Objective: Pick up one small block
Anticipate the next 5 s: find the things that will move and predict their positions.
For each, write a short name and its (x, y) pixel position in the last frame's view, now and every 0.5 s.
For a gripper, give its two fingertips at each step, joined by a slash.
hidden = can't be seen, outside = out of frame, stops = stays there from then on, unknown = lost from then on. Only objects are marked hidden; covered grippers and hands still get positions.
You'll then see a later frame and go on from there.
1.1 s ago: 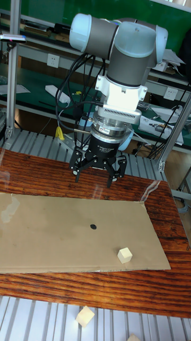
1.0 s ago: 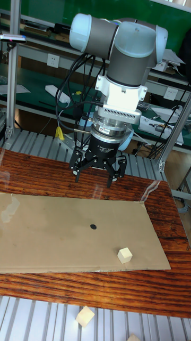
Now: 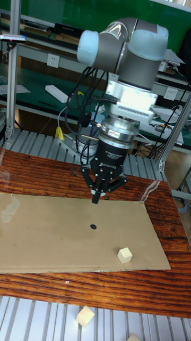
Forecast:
black two-finger gripper: (93, 203)/(96, 203) (106, 207)/(109, 207) (112, 210)/(115, 210) (125, 217)/(128, 217) (126, 220)/(136, 220) (128, 224)/(145, 223) (125, 232)/(144, 229) (123, 239)/(143, 235) (120, 239)/(141, 234) (121, 249)/(141, 243) (119, 258)/(139, 251)

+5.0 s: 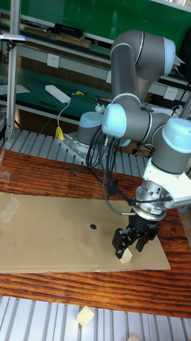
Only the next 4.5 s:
small wooden block: (125, 255) (125, 255) (123, 255) (119, 254) (119, 254) (118, 254) (116, 253) (114, 251) (113, 249) (111, 245)
black two-finger gripper: (119, 258)/(139, 251) (118, 263)/(137, 256) (120, 266)/(132, 262) (123, 267)/(126, 265) (119, 267)/(125, 265) (113, 268)/(126, 264) (108, 263)/(124, 260) (108, 260)/(121, 258) (107, 257)/(118, 255) (106, 253)/(117, 251)

